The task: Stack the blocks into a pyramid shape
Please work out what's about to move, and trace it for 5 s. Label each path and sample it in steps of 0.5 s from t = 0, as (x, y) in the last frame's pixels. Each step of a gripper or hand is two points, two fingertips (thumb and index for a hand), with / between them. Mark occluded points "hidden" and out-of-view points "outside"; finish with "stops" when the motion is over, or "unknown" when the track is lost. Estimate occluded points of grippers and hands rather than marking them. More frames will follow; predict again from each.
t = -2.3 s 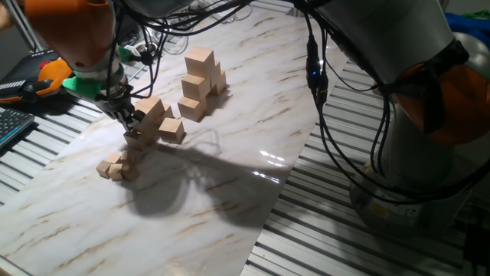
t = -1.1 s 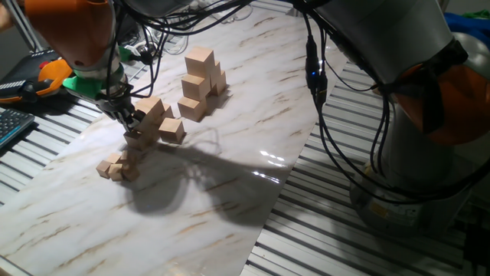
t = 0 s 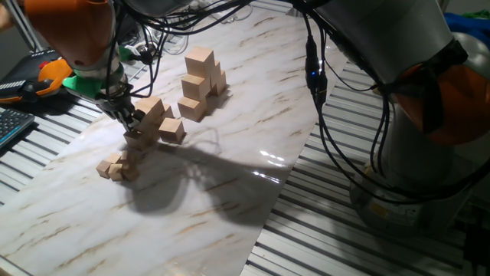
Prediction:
gripper: (129, 126)/(129, 126) (129, 126)/(129, 126) (128, 127)/(128, 127) (123, 123)/(123, 123) (121, 115)/(121, 115) (128, 110)/(128, 110) (139, 105)/(139, 105) (143, 106)/(143, 106) stops

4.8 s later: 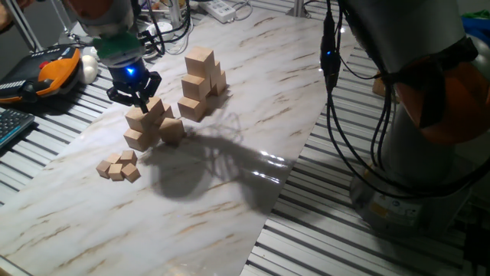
human hand: outside outside outside outside outside outside outside (38, 7)/(43, 3) (41, 9)/(46, 5) (45, 10)/(48, 7) (47, 13)/(51, 9)
gripper: (144, 108)/(144, 108) (144, 108)/(144, 108) (144, 108)/(144, 108) (144, 108)/(144, 108) (146, 108)/(146, 108) (151, 108)/(151, 108) (153, 108)/(153, 108) (159, 113)/(159, 113) (162, 113)/(163, 113) (163, 121)/(168, 111) (160, 128)/(170, 108)

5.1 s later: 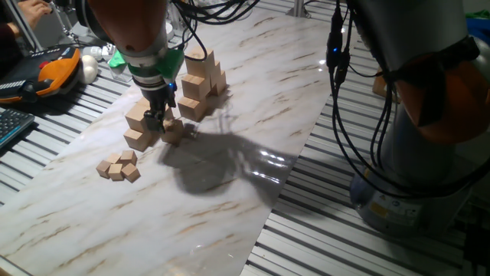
large wooden cube: (171, 130) (171, 130) (171, 130) (171, 130) (172, 131) (172, 131) (173, 131) (174, 128) (173, 122) (167, 112) (158, 101)
gripper: (160, 129)/(170, 107) (162, 134)/(173, 112) (164, 135)/(173, 117) (164, 136)/(173, 118) (164, 136)/(172, 118) (166, 133)/(172, 121) (166, 133)/(172, 120) (167, 129)/(174, 117) (166, 123)/(175, 111) (160, 111)/(169, 98) (147, 96)/(158, 84)

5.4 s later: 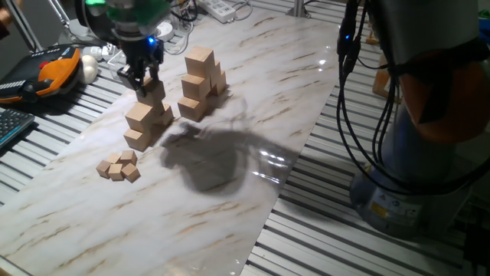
large wooden cube: (151, 92) (147, 94) (145, 96) (144, 96) (144, 97) stops
gripper: (144, 93)/(156, 82) (138, 95)/(150, 83) (136, 97)/(148, 85) (136, 96)/(147, 85) (136, 96)/(147, 85) (134, 97)/(145, 86) stops

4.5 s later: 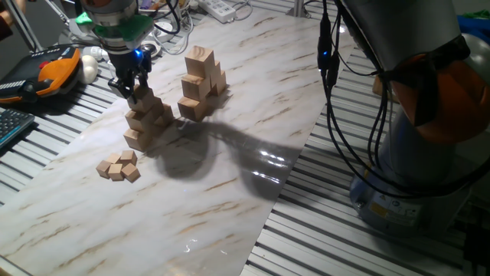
gripper: (133, 99)/(143, 88) (133, 100)/(143, 88) (133, 100)/(143, 88) (133, 100)/(143, 89) (133, 101)/(143, 89) (133, 101)/(144, 89) (132, 102)/(145, 88) (127, 101)/(147, 79) (130, 94)/(147, 78) (138, 90)/(147, 80) (147, 90)/(149, 88)

